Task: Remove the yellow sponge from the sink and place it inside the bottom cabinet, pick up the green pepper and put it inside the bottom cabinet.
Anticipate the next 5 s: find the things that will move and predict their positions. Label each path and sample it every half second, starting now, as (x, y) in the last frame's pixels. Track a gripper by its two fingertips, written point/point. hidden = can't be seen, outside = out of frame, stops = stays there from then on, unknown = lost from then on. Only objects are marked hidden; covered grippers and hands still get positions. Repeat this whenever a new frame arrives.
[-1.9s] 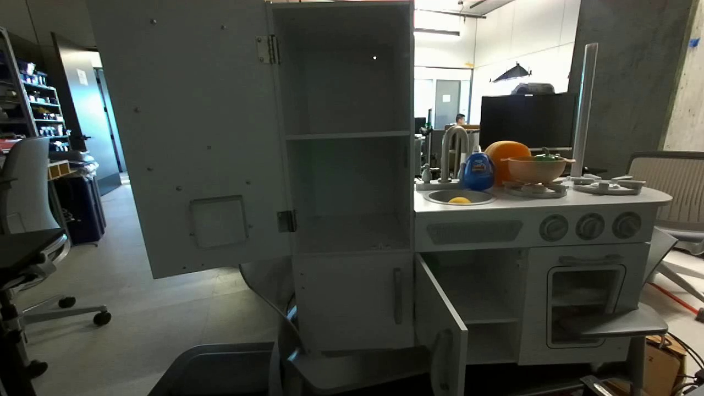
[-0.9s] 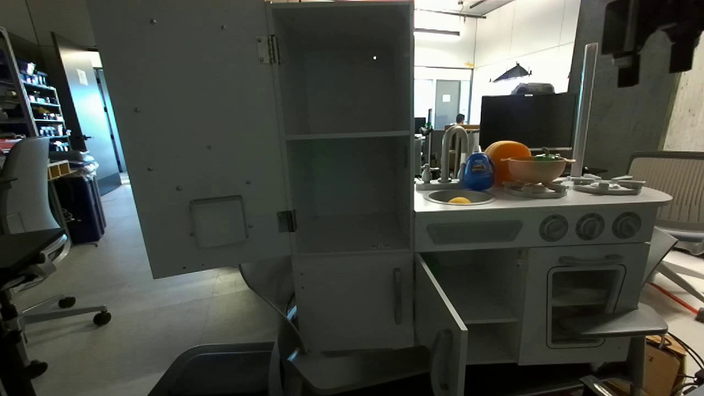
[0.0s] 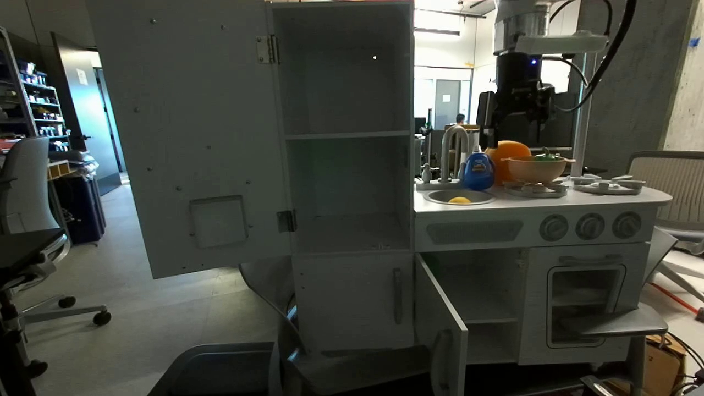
gripper: (533, 143)/(496, 148) (506, 171)/(471, 176) (479, 182)/(447, 188) (485, 187)/(456, 193) (486, 192)/(459, 198) (485, 191)/(460, 197) (476, 182)/(452, 188) (468, 191)/(444, 197) (472, 194)/(448, 200) (475, 194)/(451, 201) (475, 206)/(453, 214)

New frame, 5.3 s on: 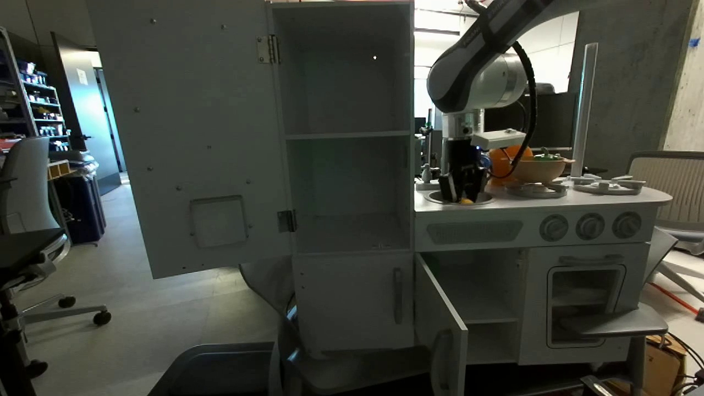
yellow sponge: (464, 204) (474, 177) (502, 179) (534, 189) (567, 199) (578, 241) (585, 288) (543, 304) (506, 309) (488, 310) (483, 309)
gripper: (471, 212)/(458, 217) (477, 187)/(471, 189) (504, 134)/(500, 135) (540, 147)/(535, 148) (570, 195)/(565, 198) (609, 264)/(603, 269) (596, 295)/(589, 299) (546, 308)/(539, 313) (505, 308)/(499, 313) (488, 309)/(482, 314) (484, 307)/(478, 313)

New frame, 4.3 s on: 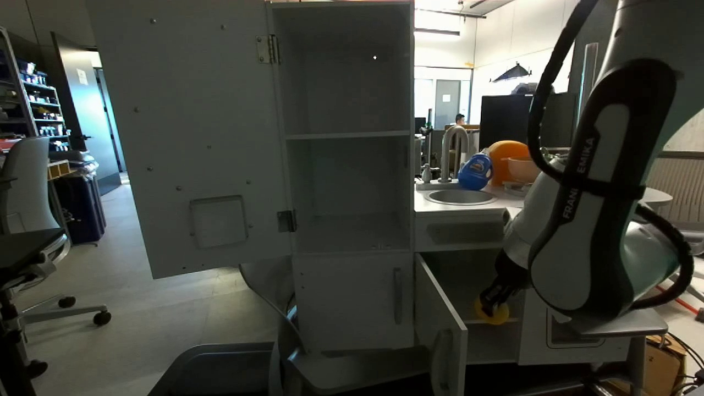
yellow sponge: (492, 309) (485, 311) (482, 308) (483, 306) (481, 305) (480, 304) (477, 303) (475, 302) (475, 301) stops
gripper: (494, 307)/(487, 313) (485, 309)/(479, 314) (483, 306)/(477, 311) (485, 303)/(479, 308) (484, 302)/(478, 308) (480, 303)/(475, 308) (483, 291)/(467, 308) (483, 283)/(460, 307) (481, 282)/(458, 308) (509, 266)/(487, 296) (561, 214)/(540, 241)

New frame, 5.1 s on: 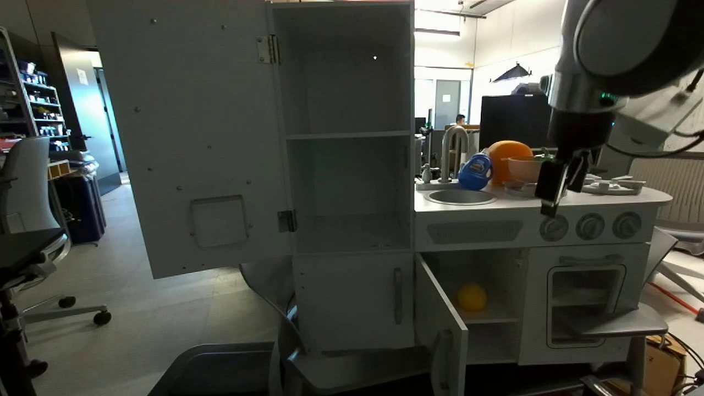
gripper: (571, 192)/(548, 216) (580, 98)/(553, 110) (605, 66)/(581, 73) (601, 91)/(578, 97) (585, 116)/(564, 122) (558, 146)/(539, 152) (556, 146)/(537, 152) (553, 153)/(533, 159) (548, 157)/(530, 163) (544, 160)/(533, 163) (544, 148)/(534, 151)

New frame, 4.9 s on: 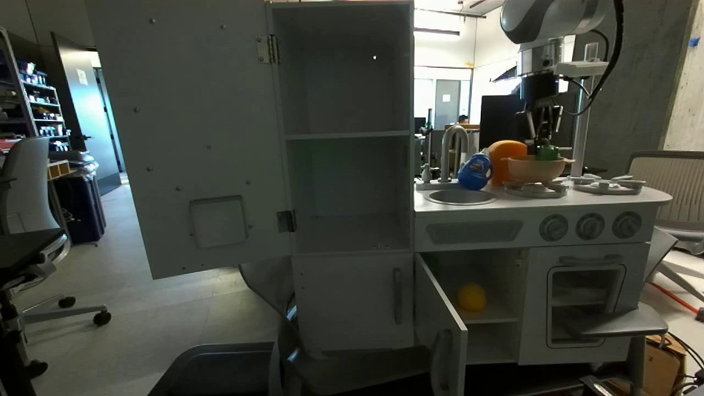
green pepper: (547, 156) (547, 116) (575, 77) (608, 113) (622, 173) (623, 241) (588, 253) (547, 259) (521, 263) hidden hidden
gripper: (544, 152)/(534, 156) (543, 112)/(533, 115) (566, 75)/(564, 75) (594, 98)/(598, 98) (616, 181)/(626, 190) (605, 221)/(609, 236) (576, 234)/(575, 251) (529, 232)/(524, 248) (502, 255)/(496, 272) (488, 277)/(482, 296) (483, 298)/(477, 317)

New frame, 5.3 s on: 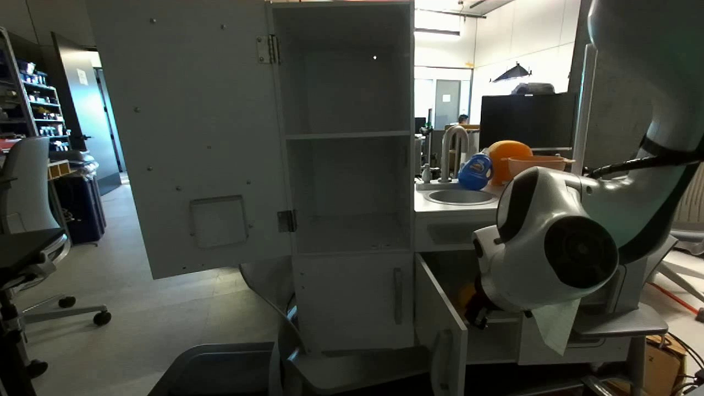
gripper: (476, 289)/(468, 307) (458, 274)/(449, 291) (449, 280)/(441, 297) (441, 280)/(434, 296) (437, 276)/(429, 293) (441, 267)/(425, 297) (451, 279)/(437, 313) (471, 276)/(459, 314) (497, 243)/(487, 285) (465, 229)/(448, 276) (426, 256)/(399, 307)

